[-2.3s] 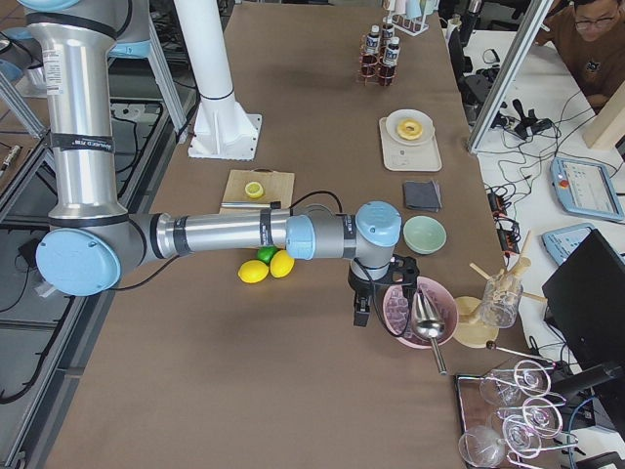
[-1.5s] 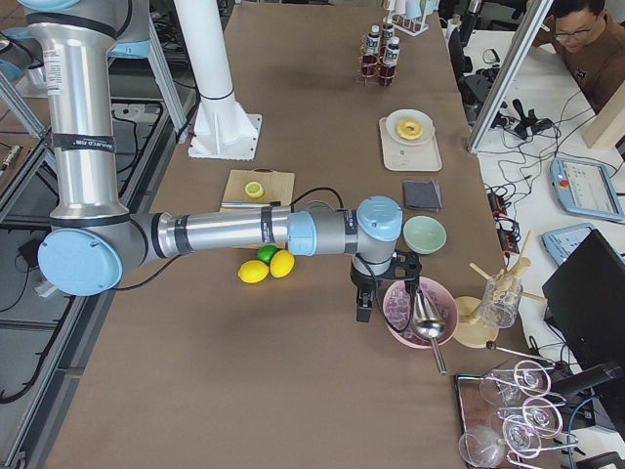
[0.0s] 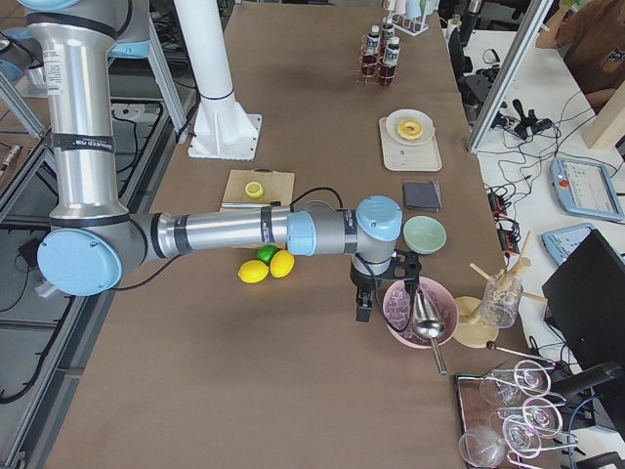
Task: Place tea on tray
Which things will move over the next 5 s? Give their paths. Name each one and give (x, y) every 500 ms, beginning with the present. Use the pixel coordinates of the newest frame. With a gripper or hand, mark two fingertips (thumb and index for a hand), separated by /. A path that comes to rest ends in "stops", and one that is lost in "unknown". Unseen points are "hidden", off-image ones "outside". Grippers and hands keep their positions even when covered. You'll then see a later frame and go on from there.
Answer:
hand on the left: (572, 3)/(576, 1) (569, 4)/(573, 1) (567, 5)/(571, 2) (564, 5)/(568, 2) (561, 6)/(564, 2) (559, 5)/(561, 2) (556, 4)/(558, 1) outside outside outside outside
robot's left gripper: outside outside outside outside outside (356, 1)/(352, 10) outside/(340, 7) (347, 0)/(343, 7) (356, 10)/(353, 18) (365, 17)/(362, 26) (375, 20)/(373, 30)

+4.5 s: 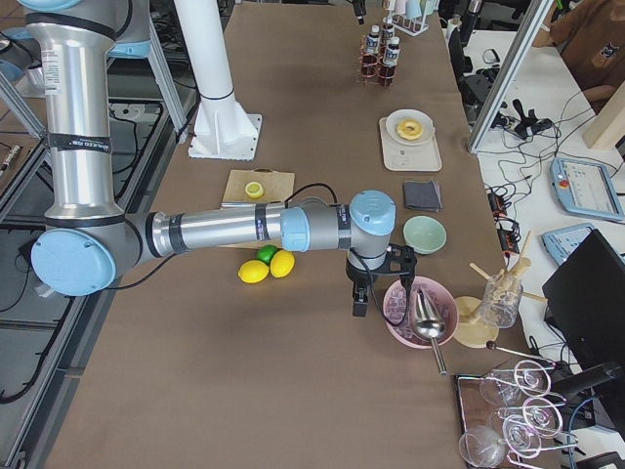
robot's left gripper: (365, 17)/(362, 26) (375, 20)/(373, 30) (380, 23)/(379, 33) (375, 24)/(373, 33) (371, 22)/(369, 31) (372, 24)/(371, 32) (377, 27)/(375, 34) (378, 28)/(377, 34) (377, 26)/(375, 33) (377, 29)/(377, 32) (380, 20)/(380, 23)

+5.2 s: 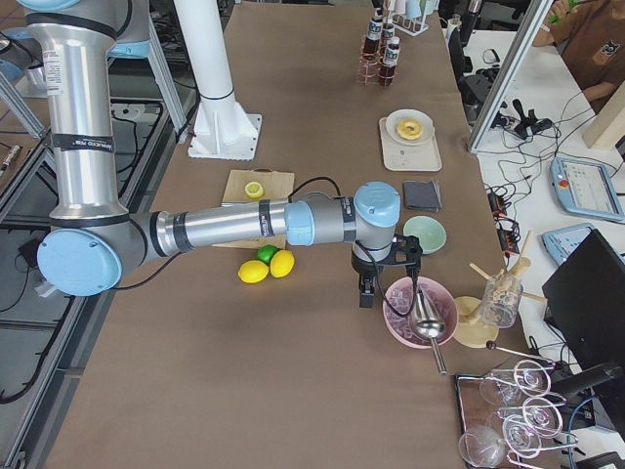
tea bottle with white cap: (373, 35) (371, 23) (366, 23) (355, 40) (345, 58) (336, 78) (329, 100) (325, 108) (322, 116) stops
hand on the left: (564, 6)/(568, 7) (562, 5)/(566, 7) (561, 6)/(565, 9) (563, 8)/(566, 12) (565, 10)/(568, 14) (564, 10)/(566, 15) (560, 8)/(562, 13) (560, 10)/(562, 16) stops
robot's left gripper: (381, 12)/(380, 15) outside outside outside/(352, 2) (345, 24)/(345, 27) (344, 53)/(345, 57) (334, 72)/(334, 77) (328, 83)/(328, 88) (326, 90)/(326, 95) stops

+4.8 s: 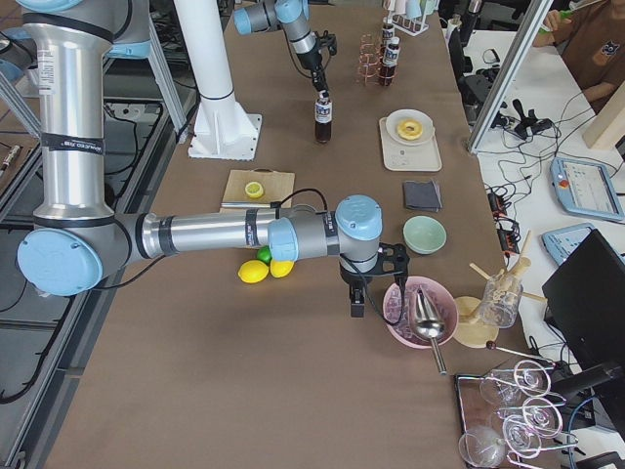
hand on the left: (558, 13)/(560, 20) (559, 12)/(561, 18) (560, 10)/(562, 17) (560, 11)/(562, 17) (552, 24)/(551, 31) (543, 38)/(540, 45) (551, 34)/(550, 42) (559, 30)/(560, 37) (566, 26)/(569, 34) (563, 33)/(562, 40) (560, 39)/(555, 45)
hand on the right: outside outside outside outside outside (575, 55)/(569, 63) (576, 38)/(571, 45) (577, 20)/(572, 27) (578, 4)/(573, 10) outside outside
robot's left gripper: (326, 92)/(326, 97) (326, 90)/(326, 98) (328, 79)/(328, 92) (344, 56)/(344, 68) (349, 32)/(350, 44) outside/(365, 9) outside outside outside outside outside
robot's right gripper: (357, 278)/(357, 311) (356, 279)/(356, 312) (357, 273)/(357, 306) (362, 257)/(362, 289) (364, 220)/(366, 250) (373, 171)/(377, 197) (372, 125)/(375, 147) (368, 106)/(370, 126) (355, 89)/(354, 106) (346, 83)/(345, 100) (333, 85)/(332, 101)

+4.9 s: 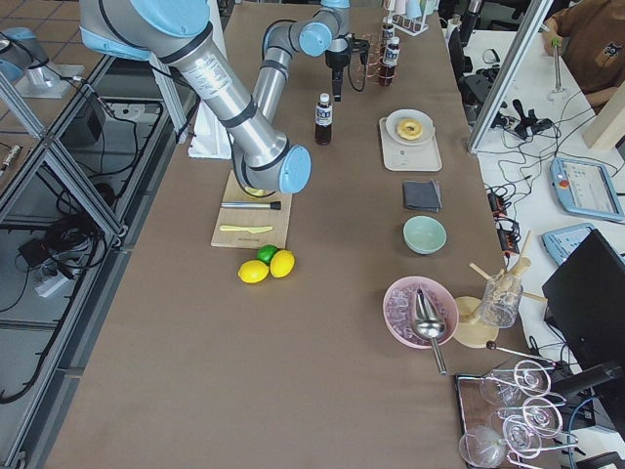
tea bottle with white cap: (323, 120) (323, 120) (323, 120) (323, 120) (323, 120) (323, 120) (323, 120) (323, 120) (325, 119) (352, 121) (379, 123)
robot's right gripper: (336, 85)/(335, 101) (326, 85)/(325, 101) (328, 86)/(328, 101) (328, 89)/(328, 103) (328, 90)/(327, 104) (327, 95)/(327, 106) (326, 94)/(326, 105) (326, 98)/(325, 107) (328, 95)/(328, 100) (344, 88)/(344, 94) (382, 90)/(382, 95)

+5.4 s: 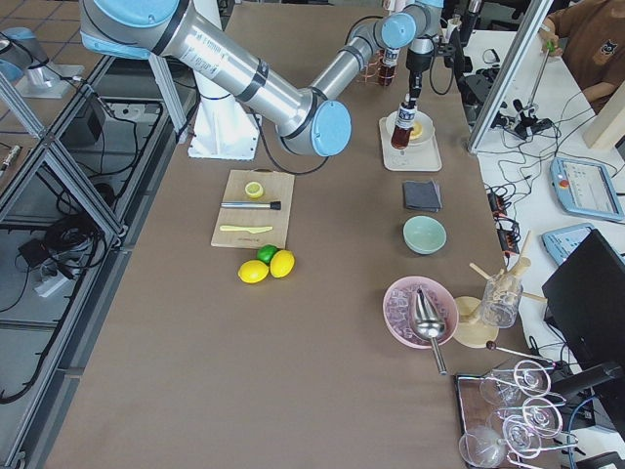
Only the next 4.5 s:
tea bottle with white cap: (403, 124) (410, 131) (413, 135) (415, 137) (417, 139) (418, 140) (418, 140) hidden hidden (418, 140)
robot's right gripper: (410, 100)/(411, 106) (419, 111)/(419, 116) (424, 117)/(425, 123) (423, 117)/(424, 123) (422, 117)/(423, 123) (418, 102)/(422, 116) (391, 91)/(394, 106) (386, 158)/(396, 173) (390, 244)/(403, 269) (370, 306)/(377, 340)

